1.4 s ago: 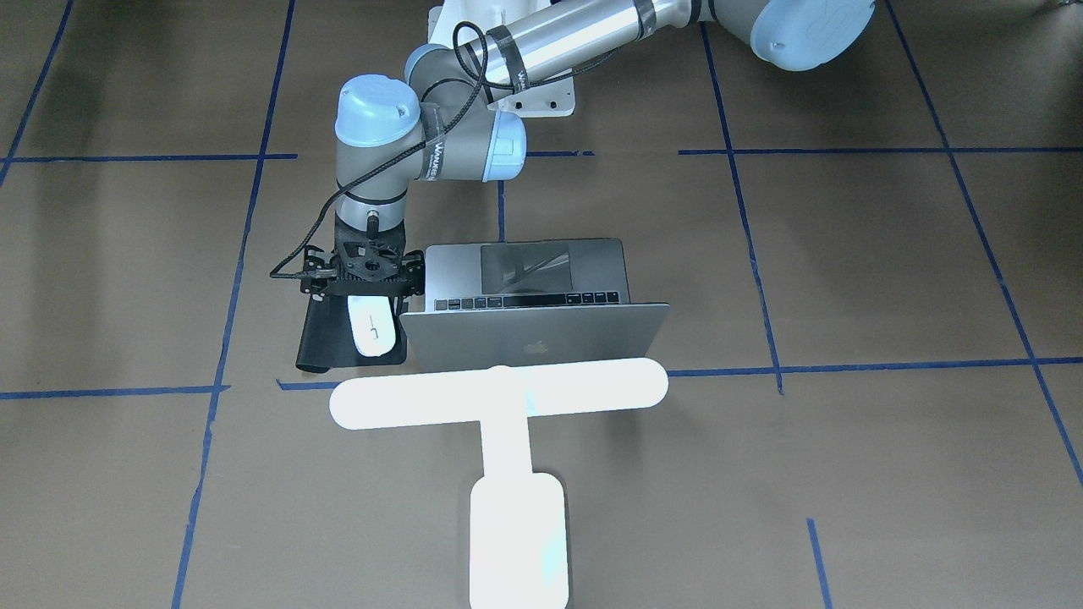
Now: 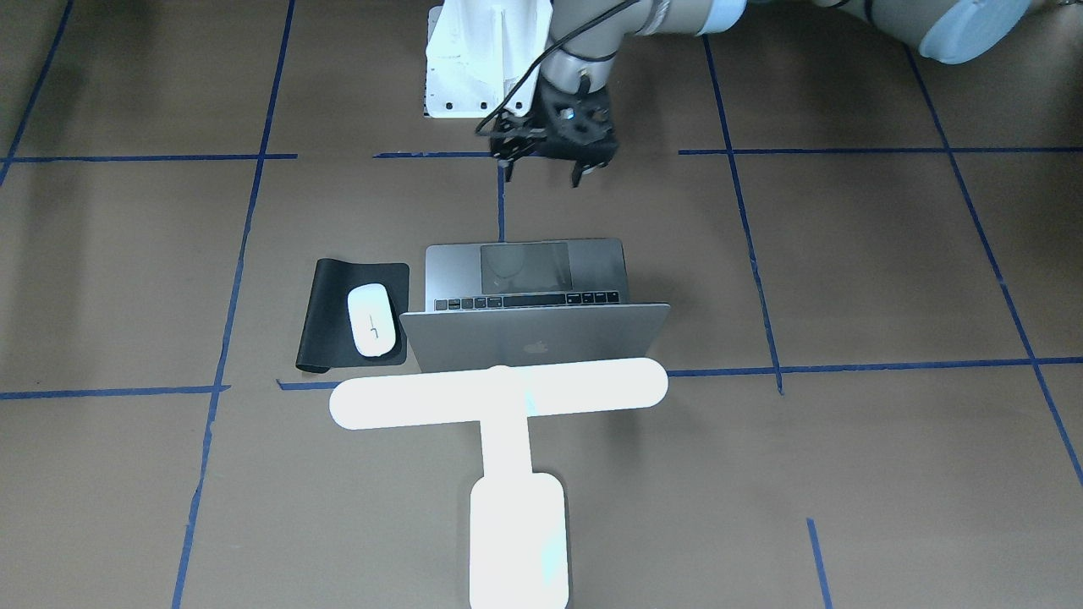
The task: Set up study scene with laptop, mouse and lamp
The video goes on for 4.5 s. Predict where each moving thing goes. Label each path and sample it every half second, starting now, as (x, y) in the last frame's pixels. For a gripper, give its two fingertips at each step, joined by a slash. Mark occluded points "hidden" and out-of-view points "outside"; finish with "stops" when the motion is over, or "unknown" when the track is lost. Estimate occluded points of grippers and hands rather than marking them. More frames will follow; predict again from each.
robot's left gripper: (567, 192)/(505, 188) (718, 165)/(653, 158) (860, 165)/(792, 157) (988, 162)/(914, 154) outside/(1019, 170) outside outside stops

